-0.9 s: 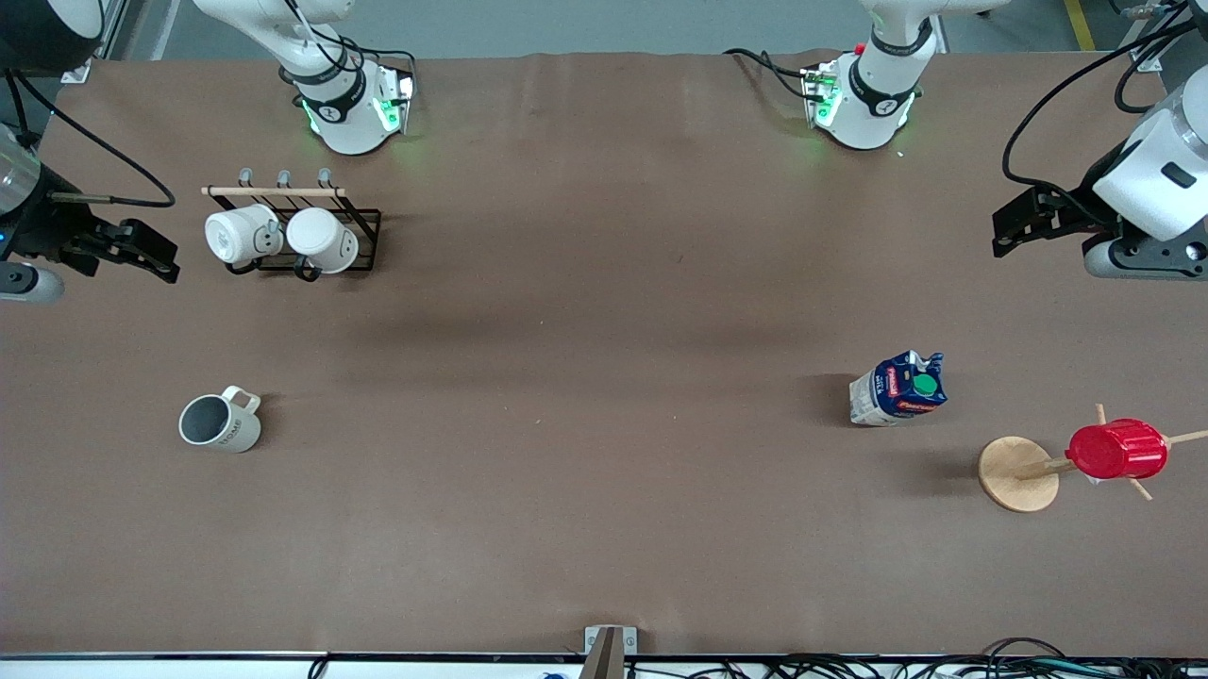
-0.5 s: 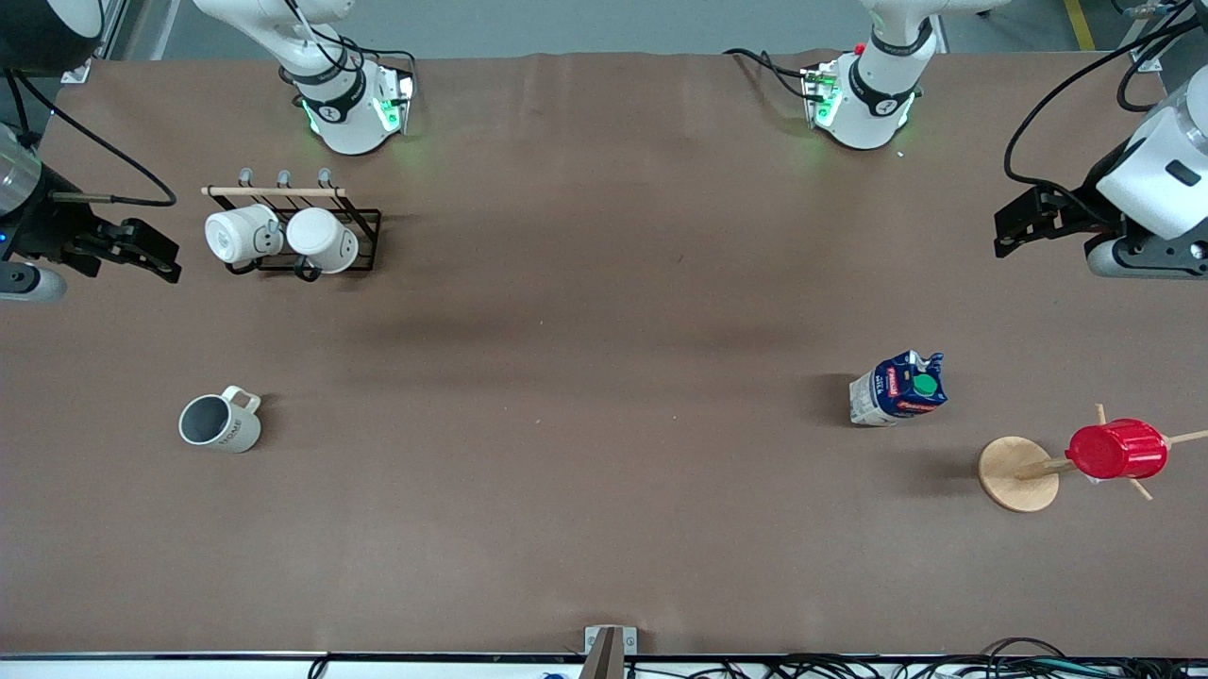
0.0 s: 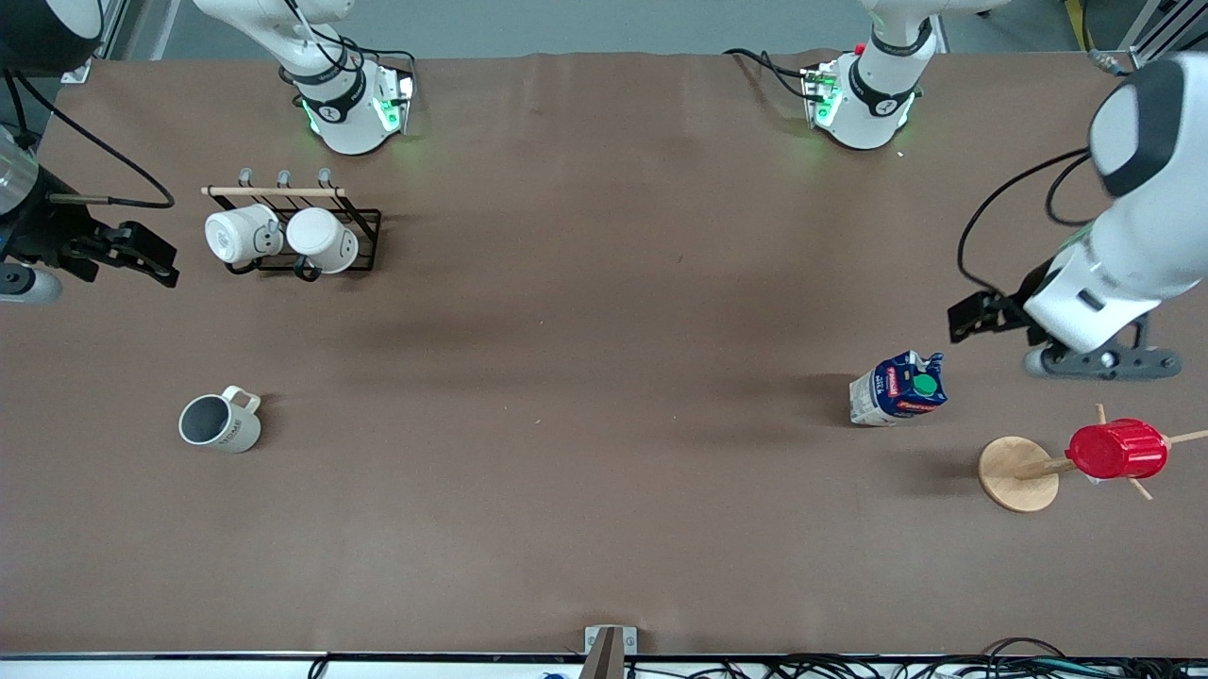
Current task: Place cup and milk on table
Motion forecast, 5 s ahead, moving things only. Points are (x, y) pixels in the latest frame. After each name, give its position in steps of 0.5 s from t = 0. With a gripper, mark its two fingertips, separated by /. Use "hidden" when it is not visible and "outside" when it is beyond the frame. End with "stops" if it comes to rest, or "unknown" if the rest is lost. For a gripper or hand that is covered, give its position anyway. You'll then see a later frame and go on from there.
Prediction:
grey mug: (221, 421) (221, 421) (221, 421) (221, 421) (221, 421) (224, 419) (271, 408) (351, 395) (474, 378) (551, 366) (564, 360)
blue and white milk carton: (897, 390) (897, 390) (897, 390) (897, 390) (897, 390) (890, 390) (878, 388) (863, 386) (816, 379) (765, 371) (708, 362)
robot's left gripper: (953, 339)/(1023, 341) (908, 362)/(967, 360) (893, 381)/(948, 378) (893, 385)/(932, 383) (896, 385)/(922, 384) (890, 384)/(915, 384) (877, 379)/(904, 379) (870, 378)/(896, 379) (838, 372)/(864, 372) (766, 357)/(792, 355) (708, 348)/(733, 344)
robot's right gripper: (98, 275)/(172, 280) (90, 324)/(158, 331) (147, 409)/(201, 414) (162, 425)/(211, 427) (167, 422)/(212, 424) (194, 422)/(201, 422) (220, 417)/(223, 417) (324, 397)/(327, 397) (491, 366)/(493, 367) (537, 354)/(539, 355) (537, 350)/(548, 354)

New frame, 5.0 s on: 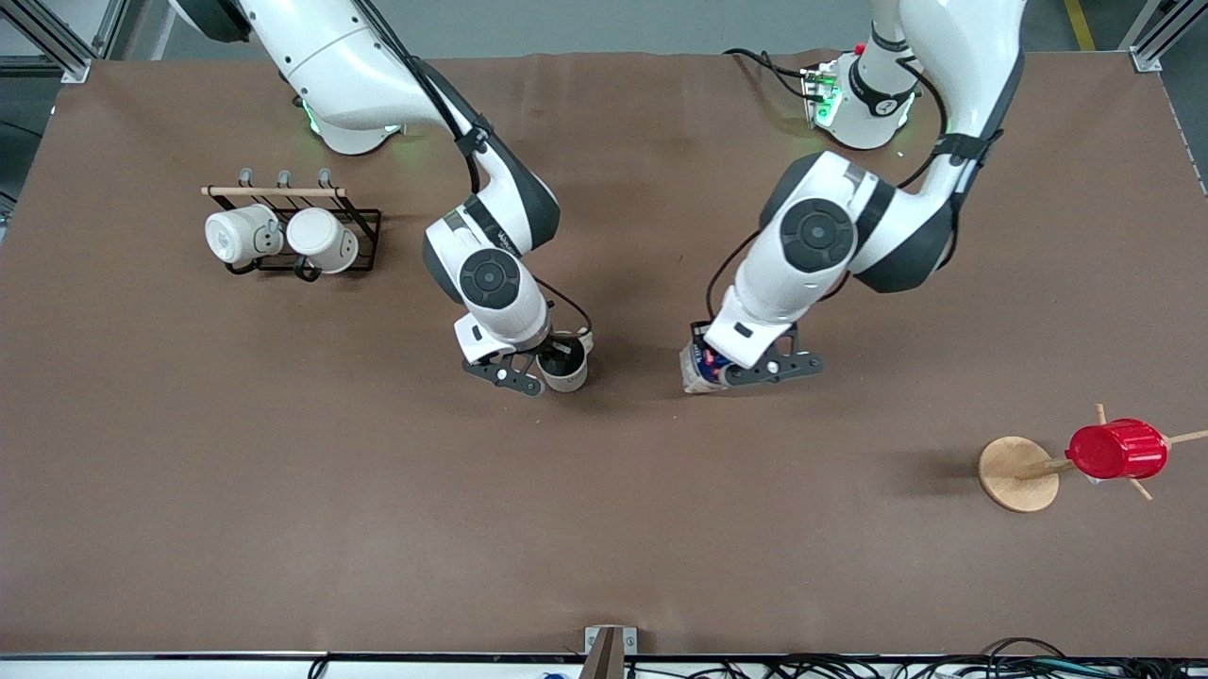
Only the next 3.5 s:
blue and white milk carton: (710, 362) (651, 355) (636, 355) stops
robot's left gripper: (710, 348)/(735, 345) (649, 340)/(674, 336) (627, 334)/(651, 330) (628, 339)/(658, 334) (691, 364)/(753, 356) (859, 347)/(935, 343) (977, 311)/(1058, 316) (1013, 256)/(1091, 264)
robot's right gripper: (538, 351)/(547, 354) (494, 357)/(533, 372) (285, 365)/(335, 384) (138, 315)/(199, 336) (107, 277)/(175, 288) (106, 275)/(174, 281) (111, 273)/(179, 276) (87, 273)/(161, 274)

